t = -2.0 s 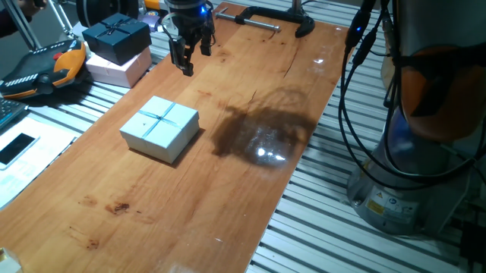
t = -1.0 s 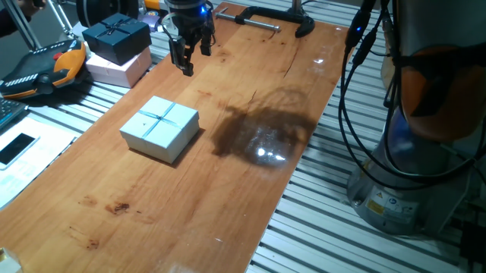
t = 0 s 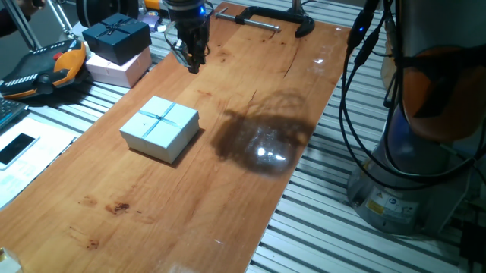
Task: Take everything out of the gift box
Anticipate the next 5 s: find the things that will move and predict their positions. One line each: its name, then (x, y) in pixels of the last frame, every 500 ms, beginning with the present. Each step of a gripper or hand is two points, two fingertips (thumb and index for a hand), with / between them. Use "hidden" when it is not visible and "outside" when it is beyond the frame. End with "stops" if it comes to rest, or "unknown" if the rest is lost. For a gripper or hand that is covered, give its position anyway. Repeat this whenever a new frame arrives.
operator's hand: (37, 8)/(43, 2) (37, 8)/(43, 3) (35, 11)/(41, 6) (32, 17)/(37, 11) (31, 19)/(36, 14) (31, 22)/(36, 17) (30, 24)/(36, 19) (30, 24)/(36, 19) (31, 23)/(37, 17) (33, 21)/(39, 15) (37, 13)/(45, 7)
gripper: (194, 70)/(200, 64) (196, 68)/(196, 68) (189, 75)/(189, 75) (179, 84)/(179, 84) (177, 91)/(177, 91) (178, 99)/(178, 99) (176, 103)/(176, 103) (169, 105)/(169, 105) (170, 107)/(170, 107) stops

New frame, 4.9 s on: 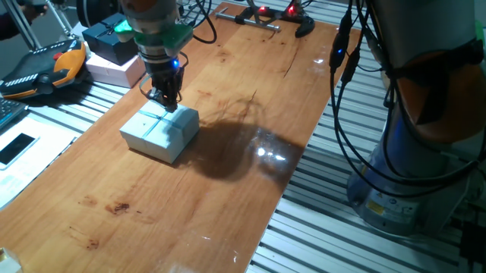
operator's hand: (37, 14)/(45, 8) (37, 12)/(44, 6) (35, 14)/(42, 8) (35, 16)/(42, 10) (36, 17)/(42, 10) (36, 17)/(43, 11) (36, 18)/(43, 11) (34, 14)/(41, 8) (33, 11)/(39, 5) (31, 9)/(37, 3) (29, 9)/(35, 3)
gripper: (172, 109)/(172, 109) (170, 108)/(170, 108) (161, 115)/(167, 109) (157, 117)/(163, 112) (158, 119)/(163, 114) (159, 120)/(164, 116) (161, 118)/(162, 118) (161, 116)/(161, 116) (160, 111)/(160, 111) (157, 106)/(157, 106) (153, 107)/(153, 106)

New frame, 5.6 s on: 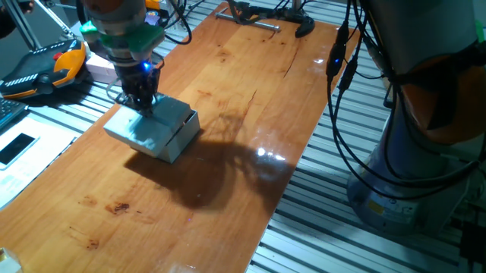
light blue gift box lid: (147, 123) (146, 132) (147, 139) (147, 139) (136, 150) (133, 160) (132, 170) (131, 180) (132, 183) stops
operator's hand: (27, 10)/(32, 4) (27, 13)/(32, 7) (31, 12)/(37, 6) (36, 8)/(43, 3) outside outside outside outside outside outside outside
gripper: (147, 114)/(147, 114) (146, 125)/(146, 125) (148, 128)/(148, 128) (147, 128)/(148, 128) (134, 140)/(134, 139) (123, 157)/(123, 157) (124, 165)/(124, 165) (129, 171)/(129, 171) (131, 173)/(131, 173) (127, 178)/(135, 170) (125, 170)/(134, 161)

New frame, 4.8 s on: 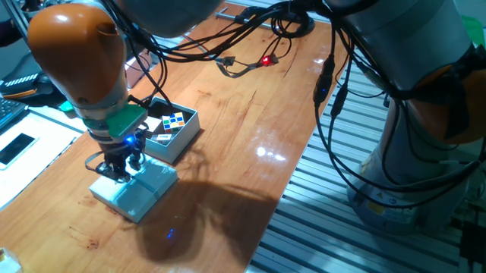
operator's hand: outside outside outside outside (39, 9)/(46, 3) (39, 10)/(47, 3) (41, 12)/(48, 6) (42, 14)/(50, 8) (42, 16)/(51, 10) stops
gripper: (127, 178)/(135, 169) (124, 164)/(133, 156) (127, 142)/(135, 134) (139, 131)/(147, 123) (144, 124)/(153, 116) (150, 120)/(150, 119) (150, 119)/(150, 119) (148, 122)/(153, 116) (144, 126)/(156, 113) (141, 127)/(158, 111) (141, 129)/(158, 112)

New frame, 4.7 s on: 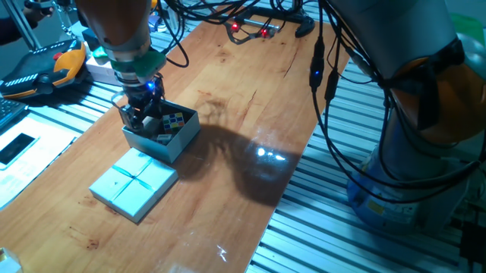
wooden cube: (151, 129) (151, 129) (151, 129) (151, 129) (151, 129) (151, 126) (149, 119) (147, 111) (156, 97) (164, 90) (167, 87)
operator's hand: (42, 17)/(51, 11) (42, 19)/(51, 13) (43, 20)/(52, 14) (43, 20)/(52, 14) (43, 20)/(52, 14) (43, 19)/(51, 13) (41, 14)/(49, 8) (39, 8)/(46, 2) outside outside outside
gripper: (141, 129)/(158, 112) (141, 131)/(158, 113) (141, 133)/(158, 115) (141, 134)/(158, 117) (143, 133)/(157, 120) (144, 131)/(155, 119) (140, 124)/(151, 112) (139, 111)/(151, 99) (147, 96)/(160, 86) (157, 91)/(169, 80) (158, 91)/(170, 81)

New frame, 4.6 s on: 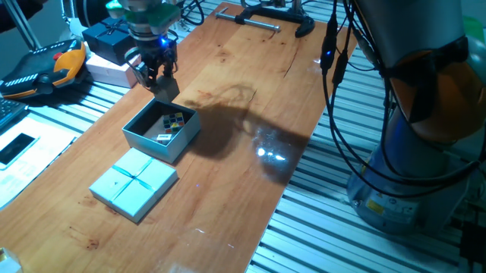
wooden cube: (166, 89) (167, 86) (169, 82) (171, 81) (174, 86) (178, 90) (180, 93) stops
operator's hand: outside outside outside (39, 11)/(48, 5) (41, 14)/(50, 7) (43, 16)/(52, 10) (44, 18)/(54, 12) (45, 19)/(55, 13) (45, 19)/(54, 13) (44, 15)/(52, 9) (41, 9)/(49, 4)
gripper: (157, 91)/(169, 80) (158, 91)/(170, 81) (158, 91)/(170, 81) (164, 81)/(175, 70) (175, 81)/(185, 72) (175, 90)/(185, 81) (175, 95)/(184, 85) (175, 97)/(185, 87) (175, 98)/(185, 87) (174, 91)/(185, 81) (171, 83)/(184, 73)

